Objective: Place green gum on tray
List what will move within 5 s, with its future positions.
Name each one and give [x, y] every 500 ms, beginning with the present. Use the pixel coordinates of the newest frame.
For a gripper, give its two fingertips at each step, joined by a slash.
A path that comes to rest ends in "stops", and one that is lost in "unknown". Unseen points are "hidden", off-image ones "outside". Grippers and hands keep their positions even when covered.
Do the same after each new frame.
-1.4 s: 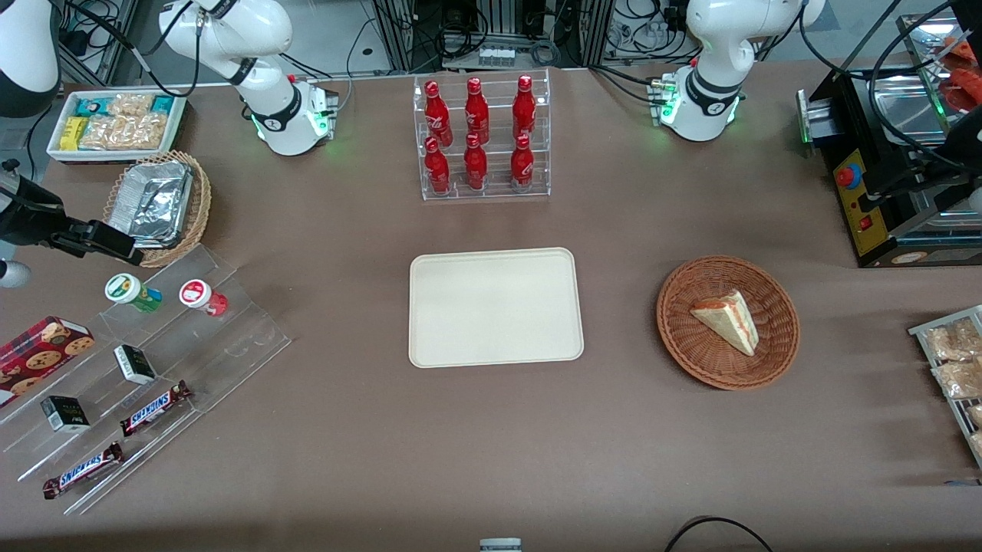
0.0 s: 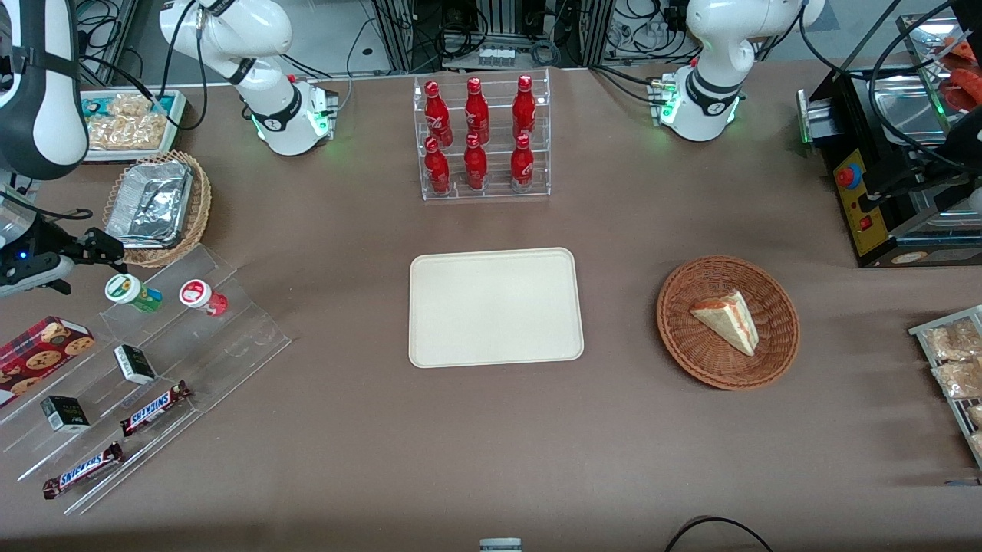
green gum container with white lid: [132, 291] [132, 291] [132, 291] [132, 291] [146, 282] [160, 273] [197, 265] [307, 263] [401, 264] [439, 275] [477, 285]
gripper: [71, 290]/[124, 271] [85, 297]/[135, 275] [95, 301]/[142, 279] [102, 302]/[146, 281] [111, 301]/[140, 287] [98, 287]/[128, 269] [180, 263]/[212, 248] [301, 246]/[333, 238] [393, 258]/[423, 256] [461, 276]/[488, 276] [476, 286]/[501, 286]

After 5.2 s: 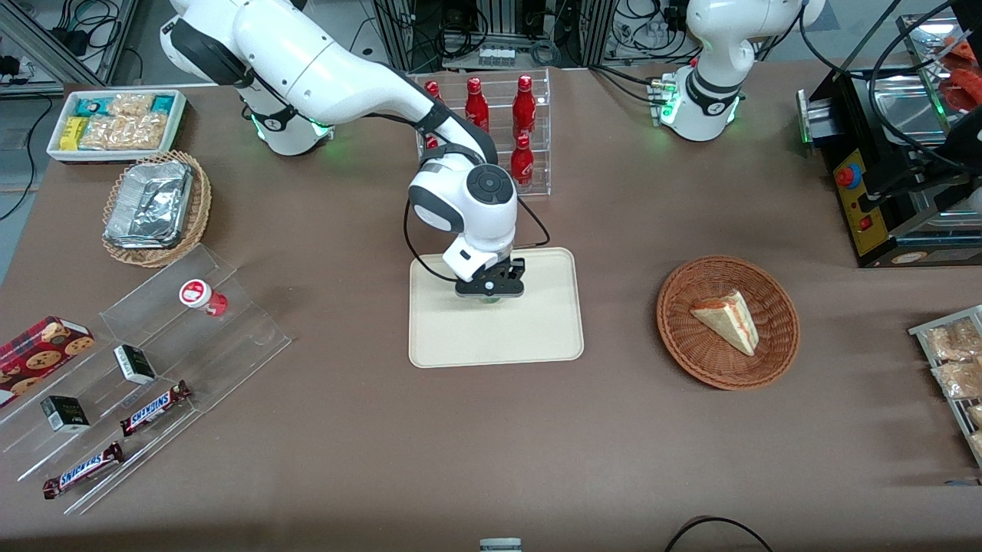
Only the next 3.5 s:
gripper: [477, 287]/[502, 287] [476, 290]/[505, 290] [465, 299]/[507, 300] [416, 274]/[464, 275] [286, 232]/[343, 234] [152, 227]/[211, 228] [91, 229]/[149, 230] [66, 229]/[122, 234]

